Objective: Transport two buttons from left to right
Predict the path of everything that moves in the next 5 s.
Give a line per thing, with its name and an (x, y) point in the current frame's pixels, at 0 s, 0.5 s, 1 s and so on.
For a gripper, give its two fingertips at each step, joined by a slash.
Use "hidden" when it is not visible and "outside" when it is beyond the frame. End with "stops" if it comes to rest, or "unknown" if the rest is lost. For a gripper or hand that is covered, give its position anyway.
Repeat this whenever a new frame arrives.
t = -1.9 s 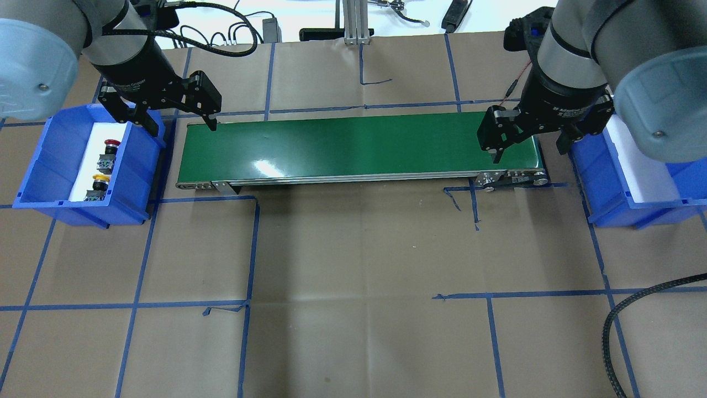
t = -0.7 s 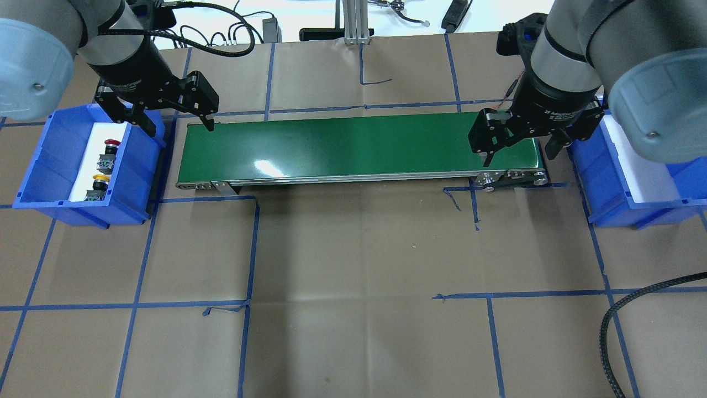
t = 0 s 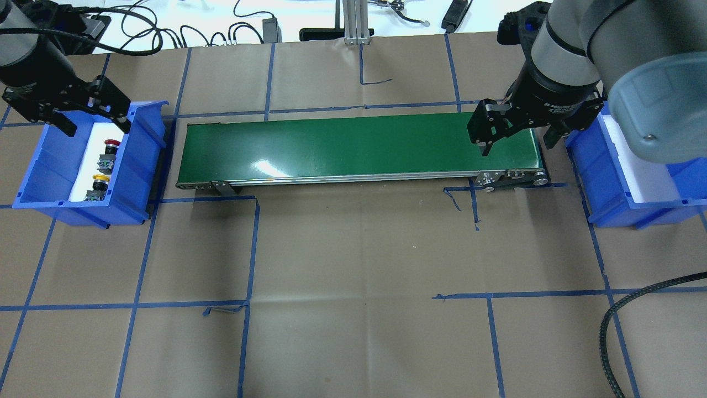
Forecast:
yellow-capped push button: (97, 188) (97, 188) (97, 188) (97, 188) (97, 188) (97, 188) (97, 188) (81, 182) (51, 162) (71, 136) (141, 128)
robot's left gripper: (82, 132)/(133, 128) (11, 154)/(58, 151) (13, 164)/(55, 162) (45, 163)/(84, 162) (70, 176)/(107, 176) (81, 186)/(117, 186) (87, 188)/(116, 188) (87, 181)/(100, 181) (50, 158)/(64, 157) (54, 130)/(68, 130) (133, 119)/(148, 117)

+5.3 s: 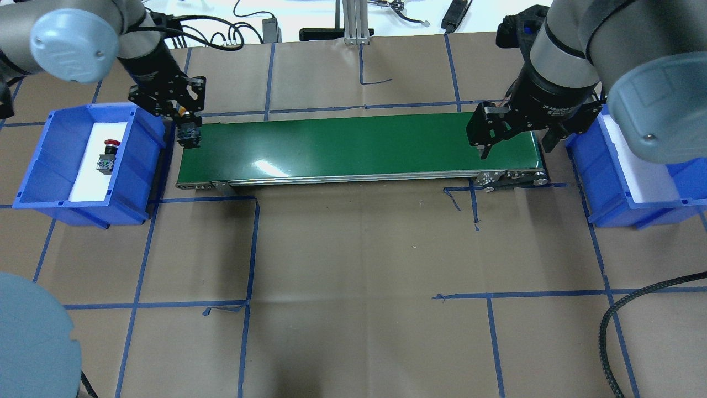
yellow-capped push button: (188, 129) (230, 142) (239, 147) (250, 147) (260, 146) (269, 146) (279, 145) (289, 145) (298, 145) (307, 145) (317, 144)
robot's left gripper: (181, 124)/(196, 122) (226, 139)/(239, 137) (223, 140)/(245, 136) (194, 117)/(236, 111) (156, 89)/(203, 83) (91, 92)/(136, 87) (28, 114)/(71, 111) (33, 124)/(73, 121) (65, 140)/(102, 138) (84, 160)/(120, 159) (90, 164)/(125, 162)

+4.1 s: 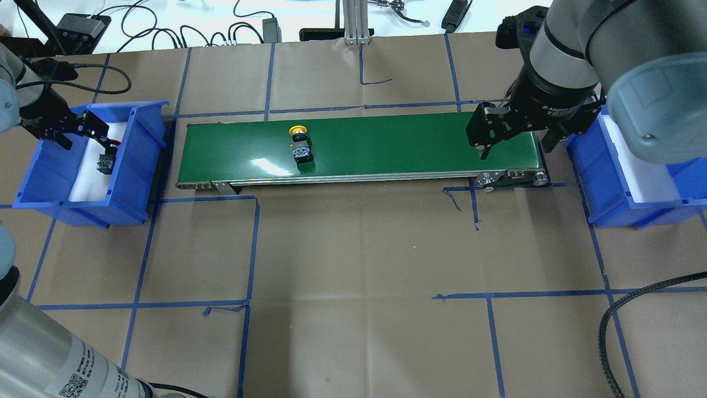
yellow-capped push button: (300, 145) (310, 144) (319, 144) (328, 144) (337, 143) (346, 143) (353, 142) (362, 142) (372, 141) (381, 140) (391, 140)
red-capped push button: (108, 156) (108, 156) (108, 156) (107, 156) (87, 139) (72, 122) (94, 113) (155, 115) (209, 127) (220, 135) (224, 142)
robot's left gripper: (71, 146)/(107, 144) (86, 162)/(122, 161) (91, 164)/(125, 162) (101, 163)/(120, 162) (85, 146)/(101, 145) (54, 130)/(72, 129) (87, 118)/(105, 118) (166, 118)/(184, 117) (205, 134)/(223, 132) (217, 141)/(234, 139) (219, 147)/(235, 145)

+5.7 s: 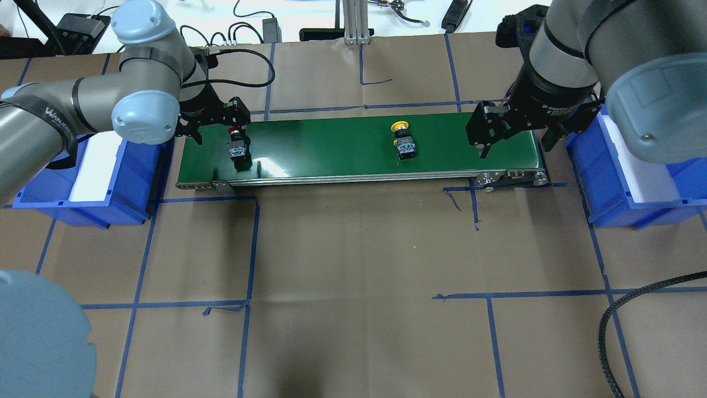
yellow-capped push button: (403, 139) (414, 139) (422, 139) (430, 138) (440, 138) (453, 138) (465, 138) (471, 131) (535, 98) (616, 98) (673, 122)
red-capped push button: (239, 146) (249, 145) (257, 144) (264, 144) (274, 143) (286, 143) (297, 143) (308, 142) (316, 142) (326, 141) (336, 140)
robot's left gripper: (203, 140)/(241, 133) (179, 125)/(224, 117) (165, 114)/(216, 110) (155, 135)/(208, 133) stops
robot's right gripper: (483, 151)/(542, 146) (482, 151)/(541, 145) (473, 132)/(527, 128) (456, 108)/(501, 104) (449, 109)/(491, 108) (445, 121)/(486, 120) (444, 133)/(482, 132) (460, 134)/(478, 134) (522, 93)/(543, 93) (626, 82)/(648, 78) (657, 121)/(676, 117)

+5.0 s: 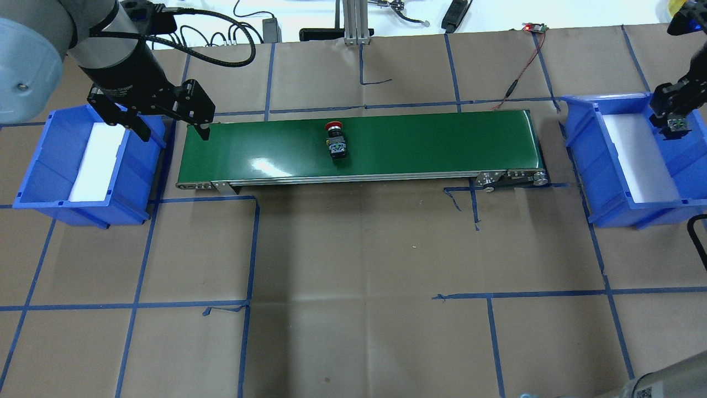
yellow-capped push button: (673, 121) (664, 153) (646, 179) (640, 182) stops
red-capped push button: (336, 140) (343, 139) (356, 139) (366, 139) (375, 138) (384, 137) (395, 137) (407, 136) (419, 136) (429, 136) (440, 135)
robot's right gripper: (657, 119)/(677, 115) (647, 162)/(665, 158) (633, 179)/(650, 175) (624, 185)/(648, 180) (629, 173)/(667, 165) (647, 124)/(694, 117) (599, 73)/(652, 72) (503, 61)/(556, 65) (453, 79)/(501, 82) (440, 114)/(484, 116) (433, 133)/(474, 135)

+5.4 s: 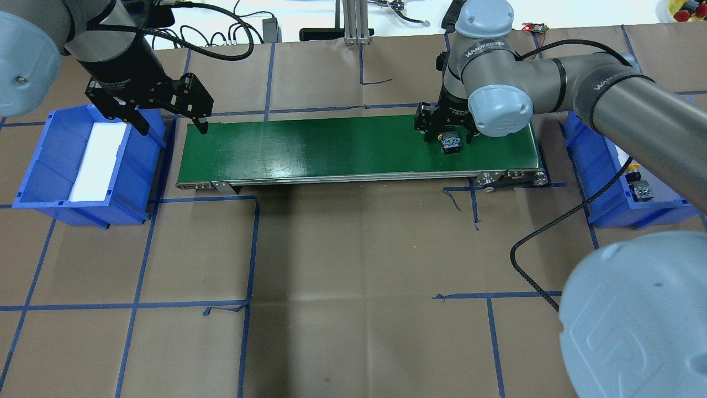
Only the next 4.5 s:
red-capped push button: (449, 135) (456, 135) (496, 116) (617, 84) (674, 89) (657, 103) (634, 126) (626, 134) (623, 136) (621, 138)
robot's right gripper: (428, 136)/(468, 138) (440, 140)/(468, 141) (487, 124)/(506, 124) (605, 88)/(628, 87) (664, 98)/(685, 95) (639, 120)/(657, 117) (622, 137)/(639, 134) (618, 143)/(636, 140) (616, 131)/(654, 126) (634, 94)/(679, 87)

